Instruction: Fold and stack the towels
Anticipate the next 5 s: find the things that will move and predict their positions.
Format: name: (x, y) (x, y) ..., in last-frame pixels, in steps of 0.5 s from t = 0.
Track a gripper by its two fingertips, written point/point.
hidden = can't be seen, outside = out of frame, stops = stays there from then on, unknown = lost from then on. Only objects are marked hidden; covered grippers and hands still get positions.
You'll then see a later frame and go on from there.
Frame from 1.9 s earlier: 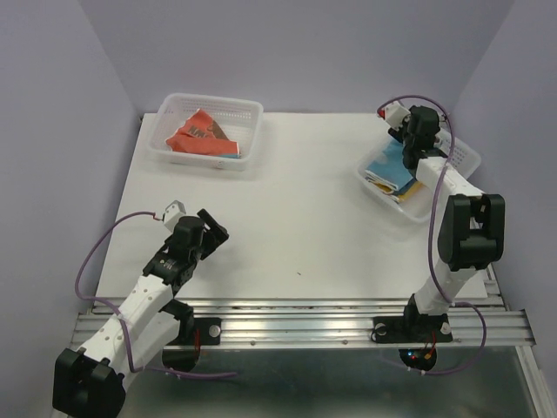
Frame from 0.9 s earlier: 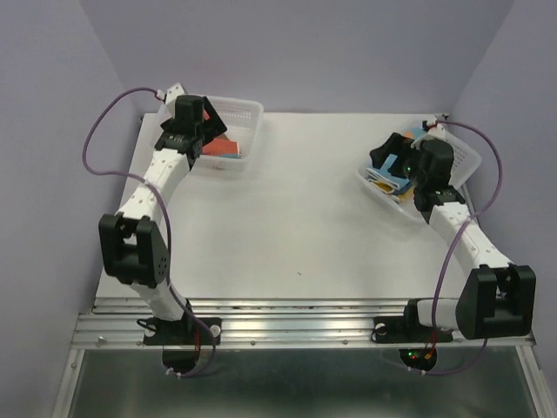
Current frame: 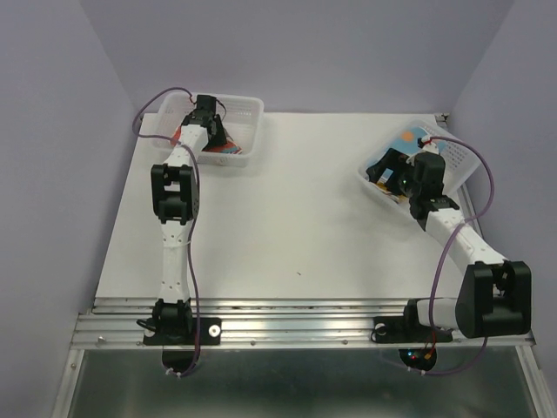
orange and brown bear towel: (205, 139) (208, 137) (241, 178) (273, 219) (265, 226) (261, 226) (261, 225) (259, 222) (259, 197) (268, 180) (284, 225)
robot's left gripper: (211, 149)/(221, 146) (216, 141)/(216, 141) (243, 76)/(243, 76) (237, 201)/(264, 195) (209, 230)/(234, 217) (196, 237)/(217, 219) (216, 224)/(216, 224) (214, 218)/(214, 218) (217, 184)/(217, 184) (208, 156)/(208, 156) (238, 256)/(256, 247)
robot's right gripper: (367, 169)/(389, 178) (365, 173)/(387, 181) (353, 181)/(375, 186) (362, 192)/(386, 198) (311, 230)/(338, 225) (288, 244)/(313, 234) (274, 238)/(299, 232) (282, 222)/(282, 222) (290, 186)/(290, 186) (306, 129)/(306, 129) (321, 218)/(351, 208)

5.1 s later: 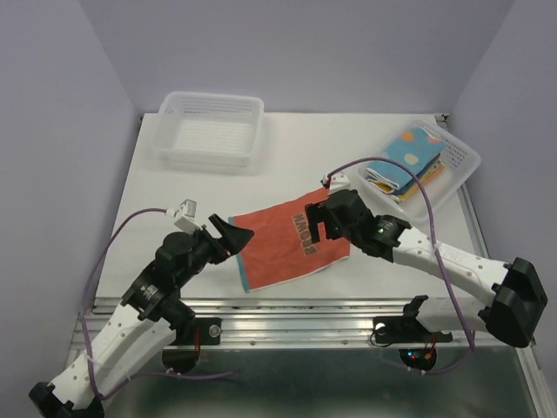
orange and brown bear towel: (289, 240) (291, 237) (293, 217) (293, 217) (293, 217) (293, 218) (293, 219) (293, 219) (293, 219) (293, 219) (294, 212)
robot's left gripper: (234, 240)/(252, 231) (225, 233)/(248, 219) (211, 231)/(233, 215) (206, 233)/(228, 217) (206, 233)/(227, 217) (210, 235)/(231, 220) (216, 240)/(236, 226) (224, 225)/(236, 217) (230, 221)/(230, 221) (229, 223)/(229, 223) (231, 212)/(231, 212)
robot's right gripper: (309, 226)/(337, 217) (309, 243)/(335, 239) (303, 207)/(328, 197) (263, 273)/(283, 254) (266, 282)/(283, 265) (272, 280)/(282, 271) (276, 280)/(288, 270) (276, 281)/(287, 269) (265, 278)/(274, 265) (267, 278)/(273, 271) (279, 262)/(279, 262)

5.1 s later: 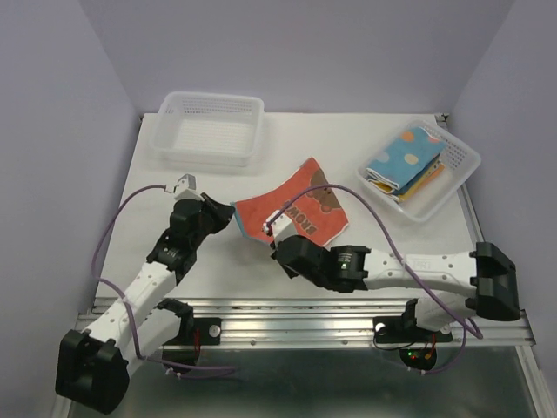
orange and brown bear towel: (294, 210) (274, 201) (253, 248) (265, 247) (281, 226) (285, 209) (286, 205) (282, 216) (282, 223) stops
robot's left gripper: (233, 207)/(233, 207) (235, 161)/(235, 161) (210, 157)/(210, 157) (232, 165)/(232, 165) (251, 153)/(251, 153) (261, 126)/(261, 126) (263, 131)/(263, 131) (253, 170)/(253, 170) (249, 210)/(249, 210) (242, 214)/(242, 214) (241, 228)/(241, 228)
robot's right gripper: (280, 252)/(280, 252) (291, 208)/(291, 208) (294, 200)/(294, 200) (302, 178)/(302, 178) (324, 145)/(324, 145) (333, 136)/(333, 136) (327, 141)/(327, 141) (314, 188)/(314, 188) (313, 221)/(313, 221) (310, 239)/(310, 239) (311, 247)/(311, 246)

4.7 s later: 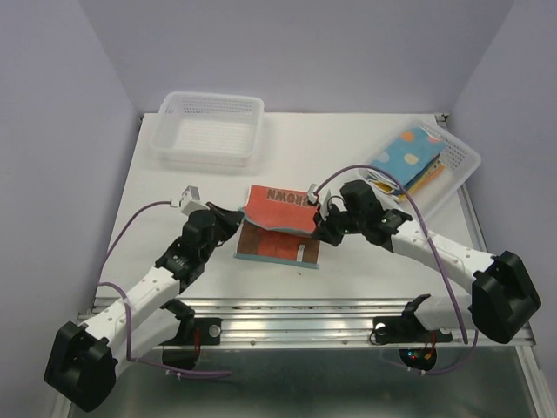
robot's left gripper: (241, 212)/(241, 212) (241, 239)/(241, 239) (235, 250)/(250, 236) (233, 211)/(257, 199) (236, 196)/(254, 190) (244, 191)/(256, 187) (249, 190)/(256, 187) (256, 187)/(256, 187) (256, 187)/(256, 187) (253, 198)/(253, 198) (246, 216)/(246, 216)
robot's right gripper: (310, 237)/(310, 237) (309, 252)/(310, 250) (302, 269)/(313, 248) (307, 222)/(332, 212) (313, 203)/(339, 201) (317, 201)/(338, 200) (320, 199)/(335, 199) (324, 197)/(333, 196) (326, 195)/(326, 195) (317, 211)/(317, 211) (308, 234)/(308, 234)

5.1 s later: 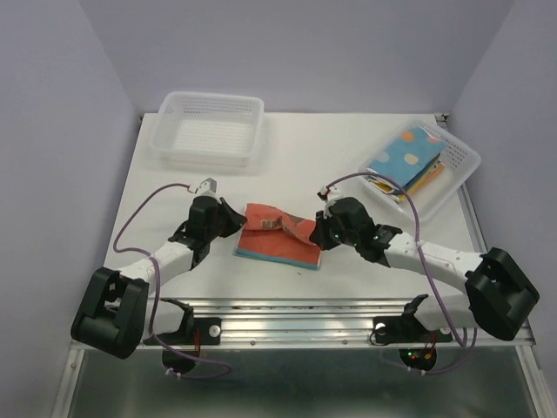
orange and brown bear towel: (279, 237) (279, 239) (278, 241) (278, 241) (278, 242) (278, 243) (278, 242) (290, 231) (323, 211) (356, 191) (377, 176)
robot's left gripper: (245, 218)/(245, 218) (240, 233)/(240, 233) (238, 242)/(239, 242) (224, 241)/(243, 228) (249, 220)/(271, 212) (248, 243)/(270, 235) (243, 244)/(265, 236) (225, 222)/(248, 212) (214, 225)/(239, 212) (204, 224)/(229, 210) (198, 224)/(223, 209)
robot's right gripper: (309, 237)/(309, 237) (312, 253)/(312, 253) (310, 260)/(311, 259) (303, 263)/(324, 256) (307, 250)/(331, 253) (304, 246)/(322, 250) (309, 250)/(310, 250) (311, 222)/(312, 222) (351, 199)/(352, 198) (389, 155)/(389, 155) (412, 138)/(412, 137)

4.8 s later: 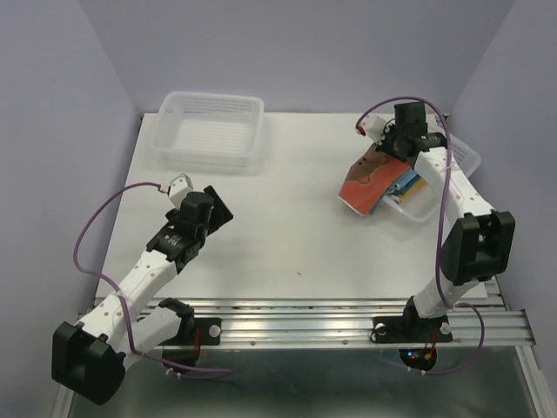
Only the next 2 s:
orange and brown bear towel: (373, 179) (383, 172) (392, 165) (396, 160) (399, 157)
robot's right gripper: (403, 147)/(403, 147) (419, 138)/(419, 137) (423, 135)/(424, 134) (423, 137)/(434, 119) (426, 114)/(455, 95)

